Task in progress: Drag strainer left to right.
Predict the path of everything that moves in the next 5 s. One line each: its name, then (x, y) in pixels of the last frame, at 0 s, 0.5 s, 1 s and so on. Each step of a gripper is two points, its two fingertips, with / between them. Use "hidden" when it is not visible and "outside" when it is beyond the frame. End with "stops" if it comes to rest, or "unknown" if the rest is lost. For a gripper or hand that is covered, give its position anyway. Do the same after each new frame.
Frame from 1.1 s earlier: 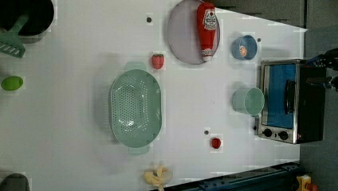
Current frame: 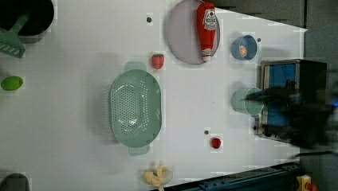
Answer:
green oval strainer: (136, 108) (136, 108) (136, 108) (144, 107) (141, 106) (141, 106) (156, 104) (174, 102) (189, 102) (202, 101) (214, 100)
black two-finger gripper: (245, 98)/(262, 130) (161, 114)/(174, 143) (142, 105)/(149, 133) (142, 99)/(147, 125) (142, 97)/(147, 122) (149, 94)/(153, 119) (164, 92)/(167, 116) (180, 91)/(183, 114) (194, 92)/(197, 114) (206, 90)/(209, 112) (216, 91)/(219, 112)

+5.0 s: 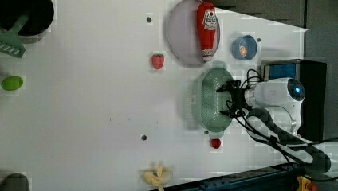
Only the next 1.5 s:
green oval strainer: (215, 100) (221, 100) (224, 100) (224, 100)
black two-finger gripper: (217, 91)/(220, 112) (224, 91)/(228, 112) (237, 90)/(242, 110) (276, 87)/(283, 113)

